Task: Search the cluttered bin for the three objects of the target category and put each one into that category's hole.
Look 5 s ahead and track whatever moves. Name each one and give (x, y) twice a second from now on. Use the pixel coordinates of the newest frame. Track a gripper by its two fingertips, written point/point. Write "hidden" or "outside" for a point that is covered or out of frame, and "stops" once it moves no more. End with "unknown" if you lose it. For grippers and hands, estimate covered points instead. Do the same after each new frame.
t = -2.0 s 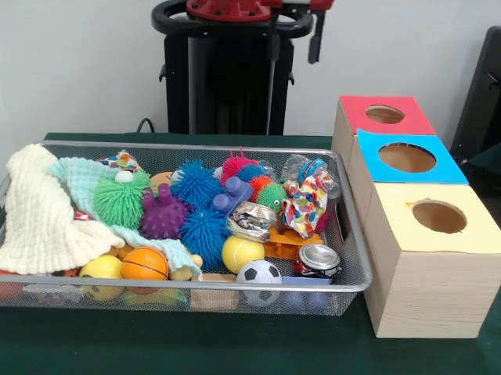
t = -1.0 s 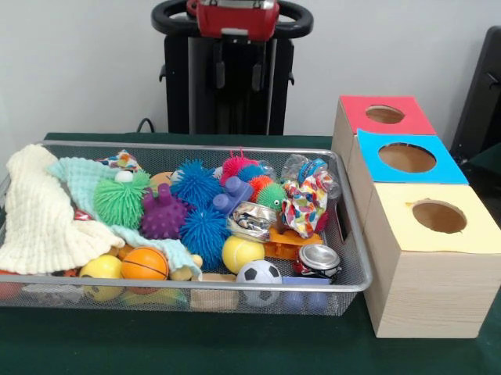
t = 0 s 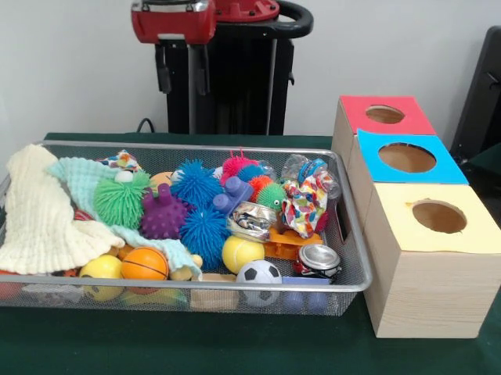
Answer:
gripper: (194, 91)/(165, 91) (182, 98)/(148, 99) (178, 107)/(141, 109) (178, 136)/(138, 139) (165, 172)/(125, 177) (142, 200)/(105, 206) (129, 205)/(92, 209) (120, 206)/(82, 210) (109, 207)/(71, 211) (86, 202)/(46, 203) (65, 200)/(22, 198)

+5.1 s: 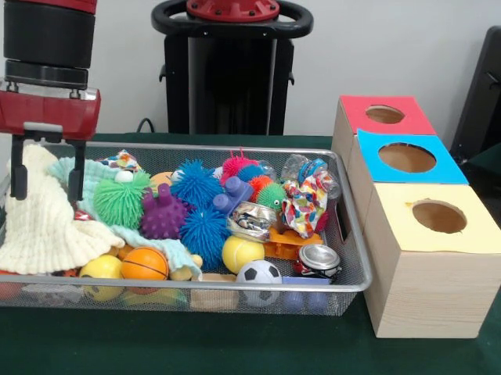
cream knitted cloth: (49, 219) (49, 219) (49, 219) (49, 219) (49, 221) (48, 224) (47, 225) (46, 221) (48, 205) (54, 185) (65, 169)
orange striped tiger toy: (69, 271) (69, 271) (69, 271) (69, 271) (69, 271) hidden hidden hidden (72, 229) (80, 185) (83, 162)
colorful dotted wrapper: (53, 289) (53, 289) (53, 289) (53, 289) (53, 289) (53, 290) (53, 291) (53, 288) (59, 271) (64, 248) (58, 236)
gripper: (63, 200)/(20, 198) (62, 211)/(22, 210) (66, 221)/(29, 221) (79, 231)/(44, 232) (92, 246)/(60, 248) (88, 261)/(57, 264) (76, 264)/(69, 265) (70, 253)/(62, 254) (63, 210)/(54, 211) (80, 157)/(70, 156) (81, 135)/(71, 134)

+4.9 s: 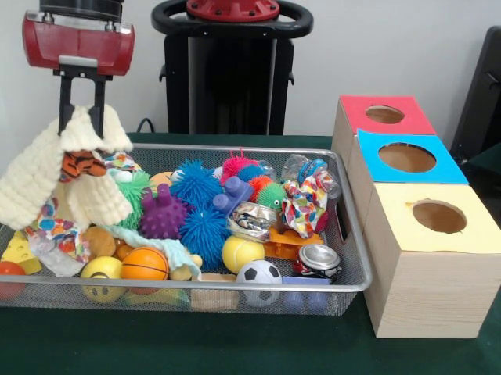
cream knitted cloth: (64, 170) (67, 165) (79, 152) (99, 147) (116, 141) (117, 138) (124, 137) (149, 146) (180, 167) (198, 194) (196, 204)
orange striped tiger toy: (82, 163) (85, 159) (101, 141) (124, 133) (144, 123) (144, 119) (155, 119) (191, 128) (235, 160) (264, 202) (261, 218)
colorful dotted wrapper: (58, 237) (59, 232) (70, 212) (81, 206) (92, 197) (95, 194) (99, 192) (127, 200) (165, 223) (175, 238) (171, 238)
gripper: (81, 137)/(71, 137) (84, 134)/(74, 133) (100, 117)/(92, 117) (124, 110)/(116, 109) (146, 100)/(138, 100) (144, 96)/(137, 96) (149, 97)/(141, 97) (183, 102)/(176, 102) (233, 129)/(225, 130) (265, 180)/(257, 181) (260, 198)/(253, 199)

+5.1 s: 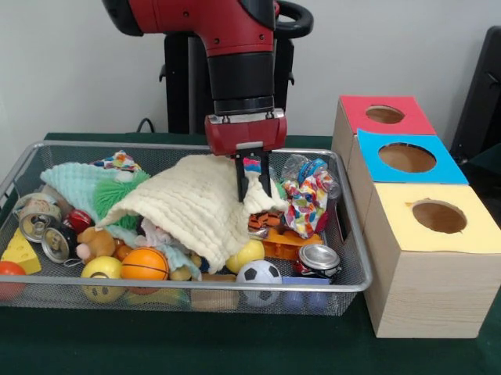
cream knitted cloth: (196, 205) (168, 200) (142, 195) (146, 195) (142, 193) (135, 178) (130, 184) (128, 198) (127, 207) stops
orange striped tiger toy: (260, 220) (216, 215) (166, 203) (175, 203) (168, 191) (127, 173) (110, 192) (130, 228) (143, 235) stops
colorful dotted wrapper: (171, 238) (159, 234) (158, 226) (161, 226) (164, 221) (130, 213) (118, 224) (129, 241) (138, 245) stops
gripper: (258, 199)/(251, 200) (218, 195)/(210, 196) (166, 182)/(158, 182) (173, 181)/(165, 181) (169, 170)/(161, 171) (125, 150)/(118, 151) (104, 167)/(96, 168) (130, 210)/(118, 211) (166, 215)/(134, 219) (153, 191)/(118, 193) (142, 165)/(104, 165)

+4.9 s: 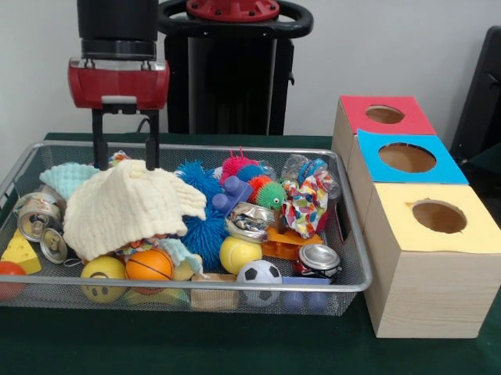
cream knitted cloth: (130, 205) (130, 205) (130, 205) (131, 205) (129, 204) (129, 204) (130, 205) (133, 204) (136, 195) (145, 173) (165, 157)
colorful dotted wrapper: (137, 245) (137, 245) (137, 245) (136, 245) (132, 241) (132, 241) (130, 241) (130, 242) (119, 238) (116, 212) (147, 189)
gripper: (146, 177)/(109, 178) (142, 156)/(103, 155) (136, 160)/(98, 160) (114, 201)/(79, 201) (124, 218)/(92, 219) (128, 219)/(97, 220) (112, 219)/(112, 219) (111, 216)/(111, 216) (109, 211)/(109, 211) (114, 169)/(114, 169) (144, 131)/(144, 131)

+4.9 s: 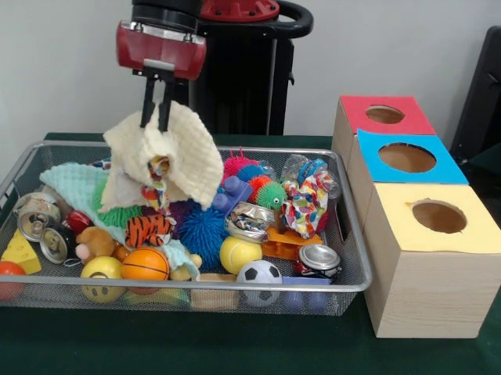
cream knitted cloth: (163, 155) (175, 163) (179, 176) (179, 182) (179, 173) (214, 158) (239, 141) (200, 157) (194, 166) (193, 178) (192, 200)
colorful dotted wrapper: (142, 187) (167, 195) (171, 203) (172, 203) (168, 205) (199, 191) (202, 137) (159, 157) (150, 162) (142, 176) (129, 206)
gripper: (151, 128)/(151, 128) (182, 143)/(182, 143) (196, 174)/(196, 174) (198, 183)/(198, 183) (193, 167)/(193, 167) (210, 121)/(210, 121) (233, 57)/(233, 57) (192, 98)/(192, 98) (181, 126)/(181, 126) (185, 108)/(185, 108) (195, 123)/(170, 104)

